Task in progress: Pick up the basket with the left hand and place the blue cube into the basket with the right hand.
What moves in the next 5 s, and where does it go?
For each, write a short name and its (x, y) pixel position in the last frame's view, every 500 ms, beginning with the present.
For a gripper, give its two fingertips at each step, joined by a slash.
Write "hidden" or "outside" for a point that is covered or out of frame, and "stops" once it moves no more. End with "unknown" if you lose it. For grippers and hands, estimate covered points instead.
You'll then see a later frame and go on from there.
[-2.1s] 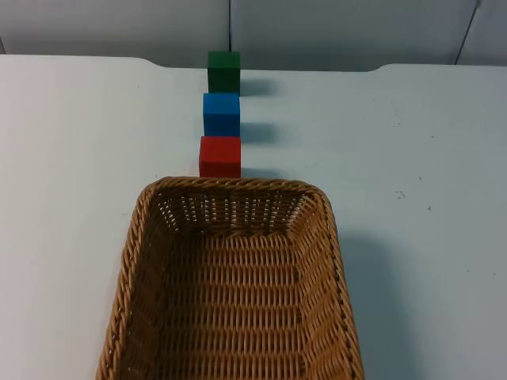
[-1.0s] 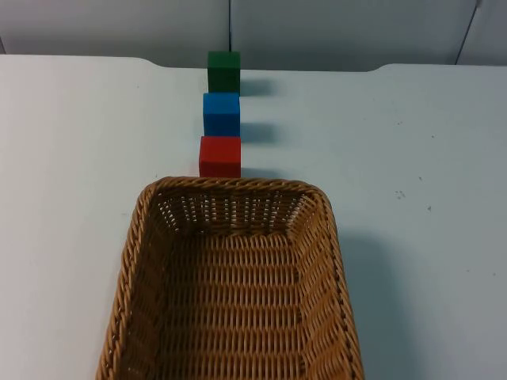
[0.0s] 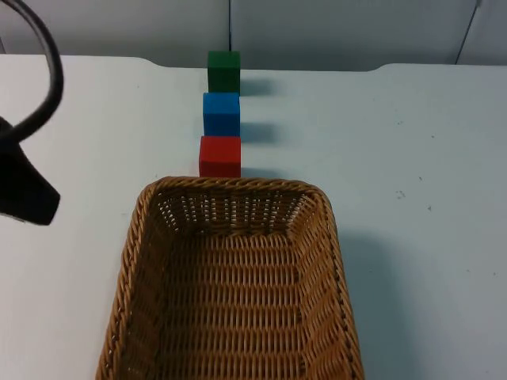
brown wicker basket: (231, 298) (231, 298) (231, 298) (231, 298) (231, 298) (230, 298) (225, 302) (176, 268) (84, 253) (50, 266) (52, 259)
robot's left gripper: outside/(34, 213) (20, 240)/(93, 230) (52, 297)/(119, 281) (91, 312)/(157, 310) (95, 329)/(162, 323) (107, 328)/(149, 322) (134, 322)/(142, 320) (105, 273)/(113, 271) outside outside outside

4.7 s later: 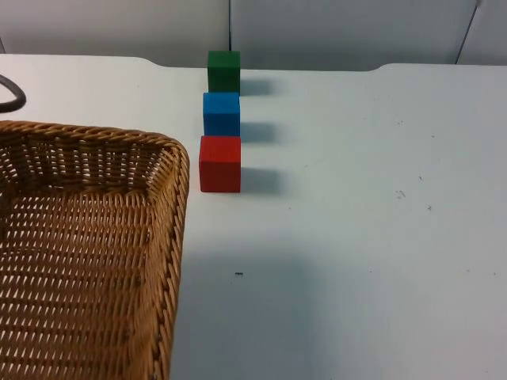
brown wicker basket: (54, 268) (52, 253) (53, 254) (56, 251) stops
robot's right gripper: outside outside outside outside outside (330, 3)/(404, 8) (246, 17)/(314, 21) (234, 34)/(300, 38) (233, 41)/(297, 45) (225, 99)/(286, 109) (217, 79)/(276, 93)

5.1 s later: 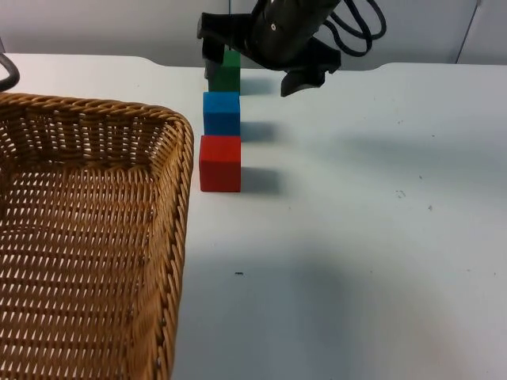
brown wicker basket: (57, 249) (57, 249) (57, 249) (57, 249) (57, 249) (61, 253) (65, 253) (68, 241) stops
blue cube: (222, 117) (222, 117) (222, 117) (223, 116) (217, 92) (184, 45) (139, 41) (121, 167) (108, 178) (92, 195) (83, 210)
robot's right gripper: (215, 77)/(274, 91) (196, 110)/(252, 124) (191, 119)/(244, 131) (205, 122)/(239, 131) (202, 88)/(235, 94) outside (119, 39)/(159, 31) (98, 190)/(138, 176) (93, 185)/(132, 171) (64, 213)/(105, 197) (54, 174)/(114, 148)

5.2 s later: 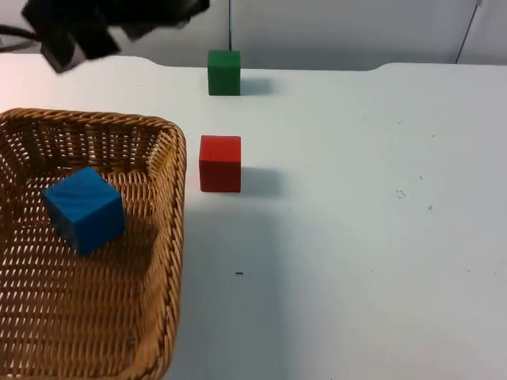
brown wicker basket: (69, 239) (59, 203) (57, 217) (60, 218) (57, 219) stops
blue cube: (83, 210) (78, 173) (76, 190) stops
robot's right gripper: (58, 63)/(116, 38) (186, 11)/outside outside outside outside outside outside outside outside outside outside

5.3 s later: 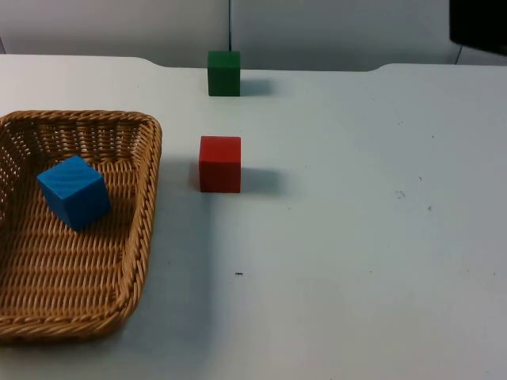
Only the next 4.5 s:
robot's right gripper: (469, 17)/outside (467, 15)/outside outside outside stops

